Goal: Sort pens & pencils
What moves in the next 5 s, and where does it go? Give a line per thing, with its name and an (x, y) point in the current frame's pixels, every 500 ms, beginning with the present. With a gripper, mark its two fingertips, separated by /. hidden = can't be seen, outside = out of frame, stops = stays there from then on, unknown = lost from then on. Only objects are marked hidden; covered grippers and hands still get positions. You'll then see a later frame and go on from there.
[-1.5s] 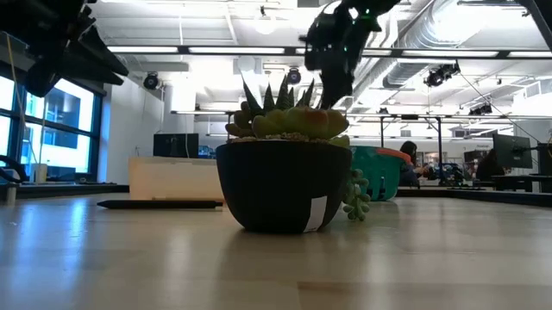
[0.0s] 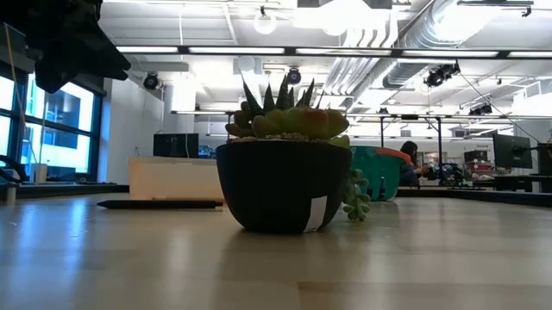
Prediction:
robot's left gripper: (129, 63)/(131, 56) (131, 59)/(133, 50) (133, 71)/(136, 63) (174, 77)/(177, 69) (159, 113)/(160, 106) (185, 125)/(186, 122) (179, 146)/(180, 144) (177, 160)/(178, 159) (176, 169)/(178, 169) (177, 173)/(180, 172) (174, 174)/(175, 173)
robot's right gripper: outside outside outside outside (425, 3)/(423, 8) (422, 9)/(420, 14) (424, 11)/(421, 15) (422, 19)/(420, 23) stops

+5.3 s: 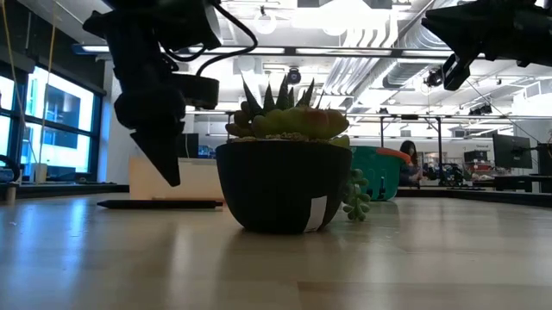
black pen: (160, 204) (160, 204) (160, 204) (160, 204) (160, 204) (162, 203) (168, 200) (181, 187) (201, 164) (225, 137) (250, 112)
robot's left gripper: (179, 172)/(179, 172) (173, 182)/(173, 183) (173, 180)/(172, 182) (169, 186)/(168, 188) (163, 194)/(162, 196) (163, 193)/(162, 194) (162, 193)/(162, 193) (189, 176)/(189, 176) (204, 154)/(204, 154) (230, 126)/(230, 126) (254, 101)/(254, 100)
robot's right gripper: (425, 16)/(422, 21) (425, 15)/(422, 19) (425, 15)/(423, 19) (425, 15)/(423, 19) (425, 17)/(422, 21) (425, 18)/(422, 23) (425, 19)/(422, 24) (424, 25)/(421, 29) (425, 25)/(422, 29) (426, 24)/(423, 28) (426, 34)/(423, 38)

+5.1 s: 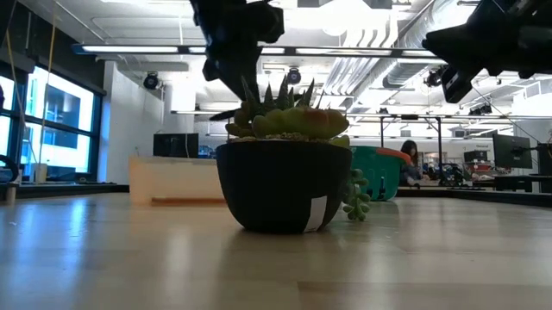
black pen: (254, 108) (274, 88) (285, 79) (297, 79) (311, 86) (334, 93) (339, 103) (338, 108) (337, 124) (337, 133) (335, 150)
robot's left gripper: (257, 97)/(257, 97) (274, 77)/(275, 77) (283, 71)/(283, 71) (290, 70)/(290, 70) (304, 80)/(304, 80) (337, 83)/(337, 83) (339, 93)/(339, 93) (339, 95)/(339, 95) (336, 111)/(336, 111) (337, 119)/(337, 119) (337, 136)/(337, 136)
robot's right gripper: (426, 39)/(423, 43) (423, 79)/(421, 82) (419, 80)/(418, 82) (419, 77)/(417, 80) (420, 78)/(417, 81) (420, 83)/(418, 86) (421, 87)/(419, 90) stops

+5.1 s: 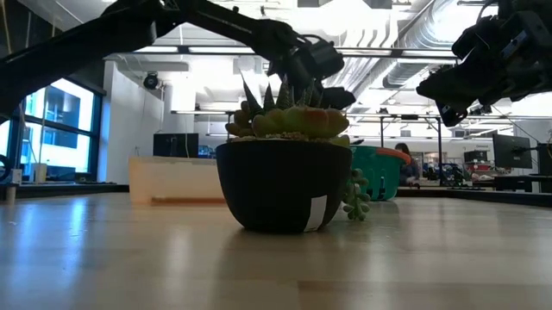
robot's left gripper: (337, 142)/(337, 142) (337, 141)/(338, 141) (337, 141)/(339, 140) (338, 141)/(343, 139) (345, 112)/(350, 110) (348, 88)/(353, 84) (347, 44)/(351, 38) (340, 19)/(344, 13) outside outside outside
robot's right gripper: (419, 88)/(417, 90) (419, 88)/(417, 90) (420, 87)/(418, 90) (420, 87)/(417, 90) (420, 87)/(418, 90) (420, 86)/(418, 89) (419, 83)/(417, 86) (419, 82)/(417, 85) (419, 79)/(416, 82) (419, 79)/(416, 82) (418, 74)/(416, 77)

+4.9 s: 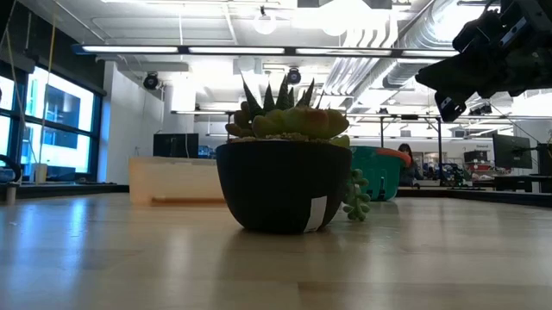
robot's right gripper: (418, 75)/(416, 78) (417, 69)/(415, 72) (408, 75)/(407, 78) (404, 69)/(403, 72) (404, 66)/(403, 69) (404, 66)/(403, 69) (404, 57)/(403, 60) (404, 53)/(403, 57) (404, 53)/(403, 57) (404, 52)/(403, 56) (418, 14)/(416, 18)

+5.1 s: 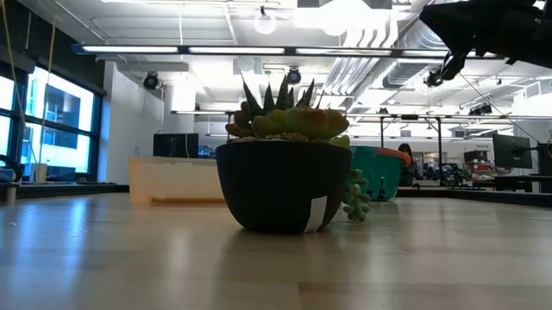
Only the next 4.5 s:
robot's left gripper: outside outside outside outside outside (178, 3)/outside (159, 8)/outside (160, 13)/(159, 4) outside outside
robot's right gripper: (421, 12)/(419, 15) (425, 15)/(423, 18) (422, 2)/(421, 5) (418, 29)/(417, 32) (417, 38)/(417, 40) (417, 43)/(417, 46) stops

